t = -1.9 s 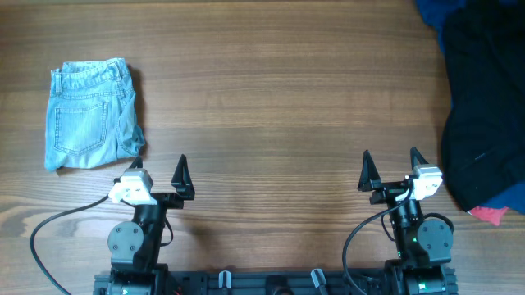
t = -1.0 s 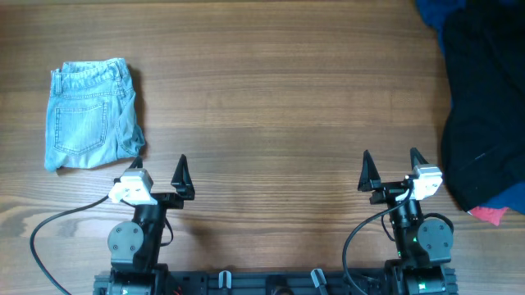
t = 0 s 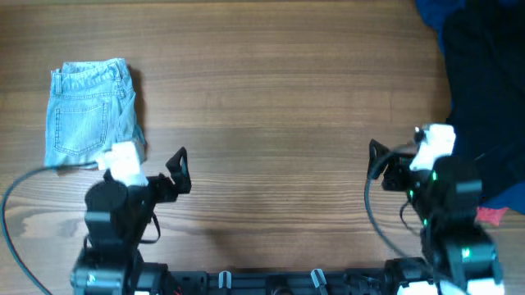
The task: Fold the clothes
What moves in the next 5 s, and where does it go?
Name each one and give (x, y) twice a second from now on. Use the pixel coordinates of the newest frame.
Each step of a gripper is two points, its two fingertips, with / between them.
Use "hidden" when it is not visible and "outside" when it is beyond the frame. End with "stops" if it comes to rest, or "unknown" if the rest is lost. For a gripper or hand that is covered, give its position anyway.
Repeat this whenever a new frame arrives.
black shorts: (489, 102) (489, 102) (489, 102) (489, 92) (414, 108) (375, 117) (335, 115) (297, 110) (292, 109) (290, 107) (246, 166)
robot's left gripper: (142, 154)/(184, 150) (151, 156)/(192, 150) (151, 157)/(192, 151) (151, 157)/(192, 151) (151, 157)/(192, 151) (167, 155)/(204, 149) (249, 158)/(268, 159) (169, 139)/(203, 124) (258, 178)/(287, 197) (262, 189)/(262, 189) (185, 143)/(185, 143)
robot's right gripper: (373, 142)/(417, 146) (429, 143)/(469, 165) (451, 180)/(473, 195) (468, 174)/(468, 174) (326, 120)/(327, 119) (351, 113)/(385, 118) (416, 126)/(447, 149) (415, 129)/(447, 151) (415, 129)/(447, 151) (415, 128)/(448, 150) (385, 123)/(421, 137)

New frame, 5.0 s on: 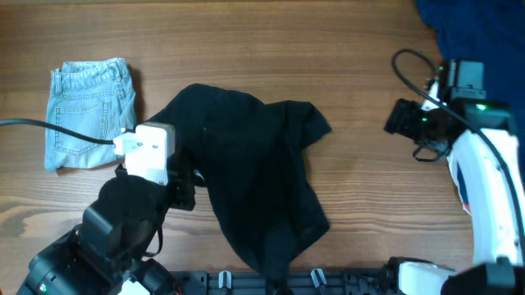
black shorts: (246, 166) (248, 160) (243, 139) (237, 115) (237, 104) (247, 95) (253, 92) (253, 93) (253, 93) (271, 101) (290, 127)
robot's left gripper: (185, 143)/(185, 143) (177, 123)/(177, 123) (223, 26)/(223, 26) (204, 5)/(204, 5) (203, 14)/(203, 14) (171, 23)/(171, 23) (180, 38)/(180, 38) (179, 39)/(181, 38) (179, 39)/(181, 39) (166, 48)/(166, 48) (88, 126)/(88, 126)
robot's right gripper: (385, 123)/(421, 137) (308, 155)/(339, 150) (292, 161)/(324, 154) (251, 157)/(279, 147) (248, 168)/(249, 168) (361, 75)/(393, 92) (319, 118)/(339, 119) (320, 117)/(337, 120) (324, 115)/(326, 115) (370, 76)/(370, 76) outside

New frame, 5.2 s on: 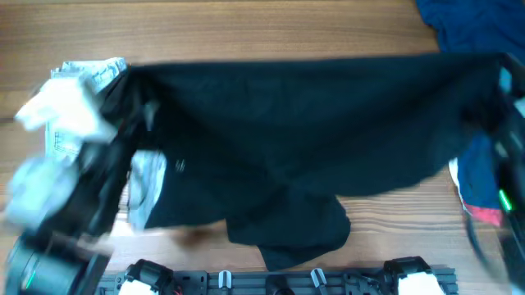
black shorts: (295, 141) (261, 131) (262, 131) (275, 133) (305, 129) stops
robot's left gripper: (137, 68)/(138, 68) (148, 54)/(187, 44) (166, 135)/(201, 131) (172, 155)/(201, 147) (206, 164)/(228, 157) (214, 168)/(234, 165) (214, 215)/(220, 213) (205, 132)/(237, 127) (223, 121)/(243, 116) (229, 121)/(247, 118) (239, 119)/(249, 117)
robot's right gripper: (494, 50)/(494, 50) (391, 49)/(424, 60) (329, 167)/(361, 174) (361, 166)/(362, 166) (407, 145)/(422, 152) (362, 171)/(377, 177) (366, 194)/(378, 204) (379, 200)/(390, 212) stops

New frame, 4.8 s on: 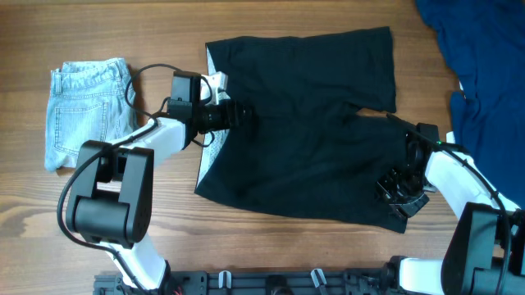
black shorts: (302, 129) (302, 129) (296, 130) (296, 130) (296, 130) (296, 131) (298, 130) (299, 129) (294, 131) (280, 130) (270, 133)
robot's left gripper: (239, 114)/(251, 112) (238, 123)/(245, 122) (210, 125)/(210, 125) (198, 135)/(208, 132) (192, 195)/(208, 187) (199, 213)/(213, 204) (204, 198)/(204, 198) (197, 185)/(198, 185) (197, 189)/(197, 189) (191, 199)/(191, 199) (172, 185)/(172, 185)
robot's right gripper: (379, 199)/(390, 212) (379, 199)/(390, 211) (378, 199)/(390, 211) (378, 199)/(390, 212) (377, 199)/(390, 212) (377, 199)/(390, 212) (376, 207)/(390, 219) (361, 221)/(372, 236) (372, 226)/(372, 226) (400, 188)/(400, 189) (384, 104)/(384, 104)

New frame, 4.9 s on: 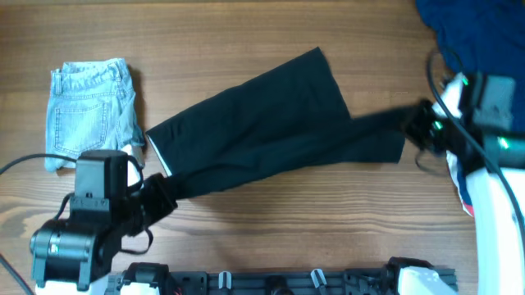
black shorts: (271, 133) (267, 132) (265, 131) (262, 130) (262, 130) (257, 132) (260, 133) (283, 132) (306, 131) (301, 130) (277, 127)
robot's left gripper: (173, 193)/(173, 193) (166, 160)/(166, 160) (159, 151)/(160, 151) (143, 144)/(163, 117) (139, 139)/(162, 116) (162, 138)/(163, 137) (132, 164)/(151, 146) (173, 173)/(196, 156) (187, 157)/(217, 138) (234, 151)/(258, 140) (194, 145)/(194, 144)
robot's right gripper: (400, 121)/(401, 122) (359, 80)/(359, 80) (335, 74)/(336, 74) (334, 77)/(368, 87) (346, 104)/(380, 116) (346, 105)/(380, 117) (344, 107)/(378, 116) (320, 124)/(325, 124) (397, 146)/(397, 146) (397, 149)/(398, 149) (390, 142)/(413, 154)

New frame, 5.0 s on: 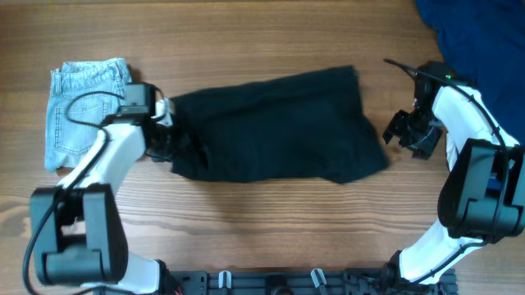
black shorts: (277, 127) (265, 119) (255, 113) (263, 116) (271, 119) (272, 119) (272, 119) (285, 126) (289, 129) (290, 131) (286, 133)
robot's left gripper: (194, 145)/(194, 144) (180, 117)/(180, 117) (200, 97)/(200, 97) (208, 106)/(208, 106) (253, 107)/(253, 107) (281, 104)/(301, 105) (216, 113)/(236, 106) (216, 176)/(234, 170) (216, 64)/(244, 59) (225, 128)/(228, 128) (229, 128)/(237, 126)
robot's right gripper: (390, 142)/(413, 154) (275, 122)/(275, 122) (230, 157)/(230, 157) (284, 131)/(285, 131) (324, 148)/(324, 148) (323, 149)/(324, 149) (318, 111)/(323, 112) (315, 159)/(320, 160) (366, 152)/(372, 154) (359, 152)/(365, 153) (361, 158)/(367, 160)

